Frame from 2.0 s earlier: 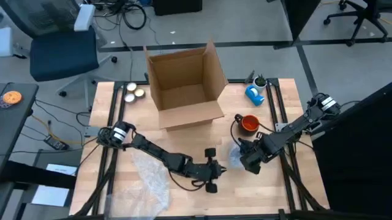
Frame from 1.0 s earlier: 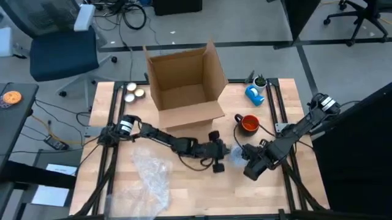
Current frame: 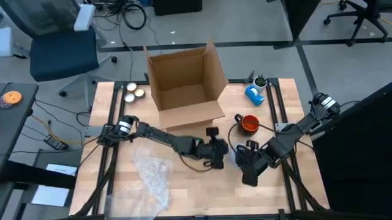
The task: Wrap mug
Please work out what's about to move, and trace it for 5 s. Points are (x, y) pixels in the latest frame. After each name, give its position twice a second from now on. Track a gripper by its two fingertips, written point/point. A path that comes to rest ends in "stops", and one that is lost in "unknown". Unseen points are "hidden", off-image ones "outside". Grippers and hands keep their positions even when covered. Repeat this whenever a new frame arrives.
bubble-wrapped cup: (238, 156) (235, 158) (233, 160) (235, 160) (235, 159) (234, 159) (232, 159) stops
left gripper: (228, 148)/(228, 151) (226, 156)/(226, 159) (224, 164)/(224, 167) (223, 169)/(222, 172) (219, 165)/(219, 168) (219, 167)/(219, 170) (220, 167)/(220, 170) (223, 166)/(223, 169) (226, 165)/(226, 168) (220, 167)/(221, 170) (210, 171)/(211, 175)
right gripper: (236, 160)/(238, 148) (238, 158)/(238, 146) (241, 156)/(238, 144) (237, 160)/(239, 151) (236, 159)/(239, 152) (234, 159)/(236, 153) (231, 159)/(234, 153) (229, 160)/(232, 154) (227, 161)/(230, 155) (226, 161)/(228, 156) (226, 163)/(228, 158)

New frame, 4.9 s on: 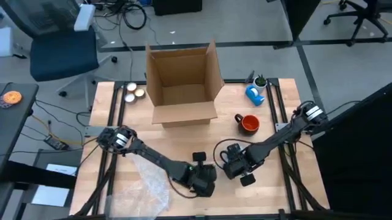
bubble-wrapped cup: (232, 158) (218, 165) (190, 121) (174, 81) (181, 80) (205, 90) (209, 103) (203, 101) (193, 102) (192, 103) (196, 102)
open cardboard box: (184, 86) (184, 86) (184, 86) (184, 86) (196, 85) (224, 84) (219, 92) (219, 110) (213, 101) (211, 103) (210, 105)
left gripper: (214, 169)/(214, 172) (195, 180)/(195, 183) (182, 164)/(183, 167) (186, 158)/(187, 160) (189, 152)/(189, 155) (184, 145)/(184, 149) (166, 136)/(167, 139) (153, 120)/(154, 123) (159, 122)/(160, 125) stops
right gripper: (227, 162)/(230, 157) (219, 169)/(221, 164) (197, 130)/(197, 125) (179, 89)/(179, 84) (184, 85)/(184, 80) (203, 92)/(204, 87) (207, 102)/(206, 97) (206, 100)/(204, 96) (192, 101)/(191, 96) stops

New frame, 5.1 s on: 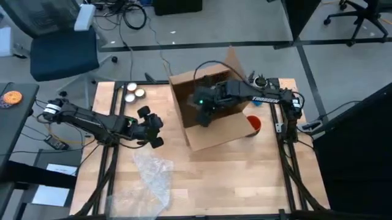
bubble-wrapped cup: (197, 102) (195, 103) (201, 115) hidden hidden hidden hidden (200, 90) hidden hidden hidden
open cardboard box: (210, 105) (206, 108) (210, 111) (210, 111) (210, 112) (207, 106) (202, 98) (202, 98) (205, 102) (208, 106) (209, 106)
right gripper: (194, 105)/(192, 100) (190, 106)/(190, 101) (199, 111)/(198, 106) (198, 107)/(198, 102) (198, 104)/(198, 99) (194, 103)/(195, 98) (191, 102)/(193, 97) (192, 102)/(194, 97) (193, 111)/(193, 105) (193, 119)/(192, 113) (192, 121)/(192, 113)

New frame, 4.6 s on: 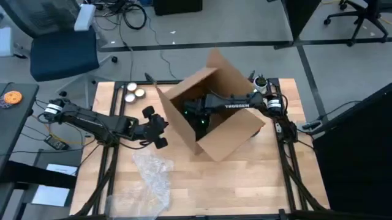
bubble-wrapped cup: hidden hidden hidden (198, 131) (198, 131) (198, 131) (195, 127) (188, 117) (186, 107) (184, 106) (183, 105)
open cardboard box: (209, 106) (209, 106) (209, 106) (210, 108) (211, 108) (210, 108) (207, 106) (204, 100) (201, 91) stops
left gripper: (168, 122)/(168, 125) (168, 124)/(168, 127) (167, 126)/(168, 129) (168, 128)/(169, 130) (171, 128)/(171, 130) (174, 129)/(174, 130) (174, 140)/(174, 142) (166, 165)/(166, 166) (155, 183)/(154, 185) (151, 187)/(150, 190) (151, 187)/(150, 192)
right gripper: (193, 121)/(192, 115) (192, 121)/(191, 112) (191, 121)/(191, 109) (198, 117)/(198, 104) (217, 121)/(220, 109) (223, 139)/(226, 127) (205, 154)/(207, 144) (190, 141)/(192, 132) (186, 124)/(189, 117) (191, 146)/(193, 139) (193, 162)/(195, 155)

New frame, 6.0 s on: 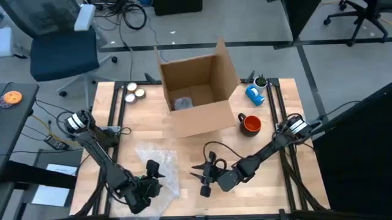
bubble wrap sheet: (149, 182) (169, 177) (189, 172) (208, 169) (226, 167) (224, 166) (217, 167) (212, 167) (218, 170) (218, 171) (215, 172)
left gripper: (165, 177)/(163, 186) (182, 164)/(180, 170) (198, 152)/(197, 155) (212, 149)/(212, 151) (224, 153)/(224, 155) (217, 151)/(217, 153) (205, 147)/(205, 149) (196, 147)/(196, 149) (198, 158)/(198, 159) (190, 160)/(190, 163) (175, 158)/(175, 163)
right gripper: (190, 173)/(191, 167) (202, 172)/(203, 167) (213, 171)/(216, 166) (224, 176)/(226, 171) (234, 186)/(235, 180) (231, 183)/(231, 178) (223, 177)/(223, 173) (220, 169)/(220, 166) (228, 160)/(229, 157) (230, 159)/(231, 156) (232, 159)/(233, 156)

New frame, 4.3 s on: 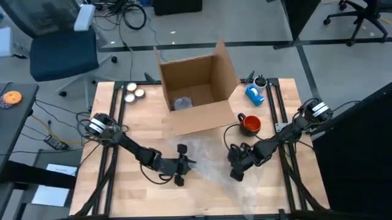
bubble wrap sheet: (220, 170) (216, 172) (214, 171) (212, 168) stops
left gripper: (197, 161)/(197, 163) (181, 158)/(180, 163) (177, 160)/(177, 166) (198, 168)/(198, 173) (187, 165)/(188, 171) (175, 175)/(176, 180) (174, 176)/(175, 182) (181, 173)/(181, 178) (187, 169)/(187, 175) stops
right gripper: (229, 159)/(230, 156) (232, 159)/(232, 156) (233, 158)/(234, 155) (233, 156)/(235, 154) (234, 157)/(235, 155) (234, 158)/(236, 156) (235, 152)/(237, 148) (236, 142)/(238, 136) (237, 131)/(240, 124) (237, 123)/(242, 117) (237, 120)/(243, 115)

